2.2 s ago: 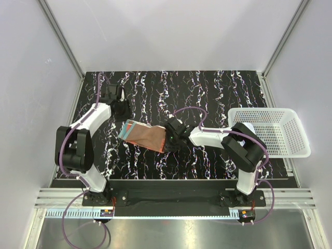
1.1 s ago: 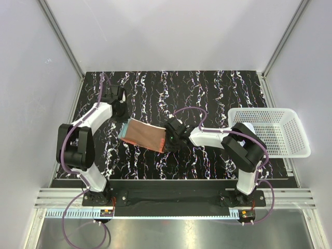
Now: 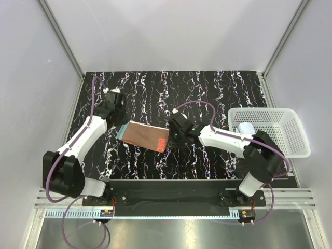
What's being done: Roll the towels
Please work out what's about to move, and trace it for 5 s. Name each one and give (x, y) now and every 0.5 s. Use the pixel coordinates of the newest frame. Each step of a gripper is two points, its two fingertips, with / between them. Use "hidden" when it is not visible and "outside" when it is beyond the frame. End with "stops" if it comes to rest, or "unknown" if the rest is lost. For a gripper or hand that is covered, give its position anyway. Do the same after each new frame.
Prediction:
brown and orange towel: (143, 136) (143, 136) (143, 136) (143, 136) (143, 136) (144, 135) (146, 138) (155, 143) (155, 145) stops
robot's left gripper: (124, 122)/(125, 122) (128, 138)/(129, 137) (127, 138)/(128, 138) (130, 132)/(141, 131) (159, 141)/(169, 144) (160, 145)/(166, 147) (165, 150)/(165, 150) (171, 154)/(171, 154) (171, 157)/(171, 157) (171, 159)/(171, 159) (172, 160)/(172, 160)
robot's right gripper: (167, 147)/(167, 147) (162, 152)/(162, 152) (163, 153)/(163, 153) (182, 153)/(185, 153) (196, 151)/(200, 152) (200, 155)/(204, 156) (194, 154)/(203, 156) (177, 148)/(189, 152) (172, 146)/(181, 149) (170, 140)/(183, 145) (177, 150)/(177, 150)

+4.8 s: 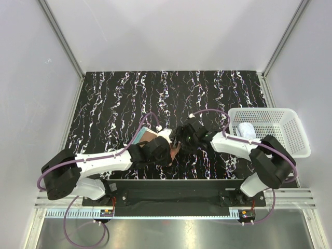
brown and orange towel: (156, 146) (158, 146) (159, 147) (160, 149) (160, 149) (158, 150) (156, 151) (155, 150) (155, 151) (157, 154) (161, 159)
robot's left gripper: (171, 160)/(171, 160) (172, 160)/(172, 160) (173, 163)/(173, 163) (166, 160)/(166, 160) (166, 161)/(166, 161) (154, 163)/(162, 160) (163, 152)/(172, 156) (161, 160)/(169, 164) (161, 163)/(165, 165) (165, 165)/(165, 165) (174, 170)/(174, 170)
robot's right gripper: (171, 147)/(182, 151) (178, 150)/(185, 152) (184, 138)/(198, 141) (177, 150)/(181, 151) (169, 150)/(172, 150) (166, 150)/(168, 150) (165, 149)/(167, 150) (165, 149)/(167, 150) (165, 149)/(167, 150) (176, 140)/(189, 144) (198, 135)/(213, 140)

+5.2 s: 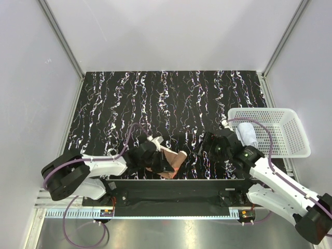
brown and orange towel: (164, 161) (160, 161) (159, 161) (159, 162) (162, 160) (170, 159) (174, 160) (173, 160) (172, 161) (169, 160) (164, 158)
robot's left gripper: (173, 170)/(173, 170) (171, 167)/(171, 167) (170, 167)/(170, 166) (166, 169)/(169, 166) (149, 165)/(159, 161) (156, 155)/(167, 153) (167, 153)/(178, 159) (173, 166)/(181, 171) (177, 171)/(177, 171) (168, 172)/(168, 172) (164, 169)/(164, 169)
robot's right gripper: (194, 151)/(207, 156) (175, 156)/(187, 160) (172, 158)/(180, 161) (170, 159)/(173, 160) (173, 158)/(175, 159) (186, 158)/(188, 159) (185, 161)/(187, 161) (185, 162)/(187, 162) (181, 162)/(194, 165) (182, 153)/(196, 158) (176, 160)/(187, 164)

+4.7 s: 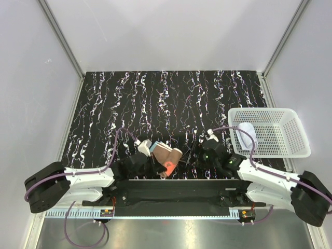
robot's left gripper: (166, 169)/(166, 169) (164, 169)/(164, 169) (166, 168)/(166, 168) (161, 165)/(171, 164) (168, 166)/(179, 172) (170, 169)/(176, 173) (172, 171)/(172, 172) (169, 167)/(169, 167) (167, 166)/(167, 166) (167, 165)/(167, 165) (164, 165)/(171, 163)
robot's right gripper: (181, 159)/(193, 163) (173, 157)/(182, 161) (172, 159)/(174, 160) (174, 156)/(175, 156) (177, 159)/(179, 159) (178, 160)/(179, 160) (180, 155)/(185, 157) (184, 151)/(192, 154) (174, 155)/(182, 159) (169, 155)/(174, 157) (172, 155)/(173, 156)

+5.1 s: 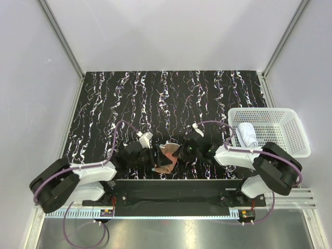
brown and orange towel: (167, 158) (173, 161) (173, 162) (172, 162) (172, 161) (169, 158) (165, 157) (164, 155) (162, 153) (177, 132) (218, 106)
robot's left gripper: (163, 163)/(172, 162) (162, 163)/(176, 169) (173, 165)/(188, 173) (170, 170)/(176, 174) (164, 171)/(168, 173) (162, 168)/(166, 169) (162, 168)/(164, 168) (160, 165)/(161, 164) (160, 165)/(162, 165) (155, 161)/(165, 160) (145, 154)/(156, 155)
robot's right gripper: (174, 155)/(175, 156) (181, 158)/(183, 158) (180, 159)/(182, 159) (179, 159)/(181, 160) (177, 153)/(194, 157) (174, 153)/(189, 157) (163, 155)/(176, 158) (160, 155)/(171, 158) (159, 155)/(164, 155) (163, 146)/(166, 146) (225, 101)/(228, 102)

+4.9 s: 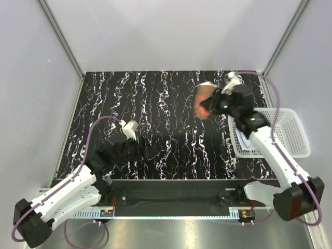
brown and orange towel: (204, 101) (258, 120) (264, 128) (256, 131) (218, 118) (197, 115) (192, 109) (193, 111) (193, 115) stops
white plastic basket: (269, 132) (269, 132) (269, 132) (267, 132) (229, 120) (201, 111) (200, 111) (200, 112) (200, 116) stops
rolled white towel: (247, 136) (247, 136) (247, 136) (242, 135) (205, 123) (178, 114) stops
robot's left gripper: (147, 151)/(158, 152) (141, 148)/(154, 150) (140, 148)/(153, 151) (140, 148)/(153, 151) (140, 148)/(153, 150) (139, 147)/(152, 150) (139, 147)/(152, 150) (139, 147)/(152, 150) (138, 147)/(152, 149) (141, 144)/(155, 146) (159, 117)/(172, 116)
robot's right gripper: (201, 104)/(205, 104) (256, 120)/(260, 123) (260, 120)/(264, 122) (257, 133)/(261, 135) (217, 119)/(220, 120) (194, 115)/(196, 117) (189, 110)/(191, 111) (192, 113)/(196, 114) (191, 115)/(202, 120) (196, 109)/(209, 115) (204, 120)/(218, 128)

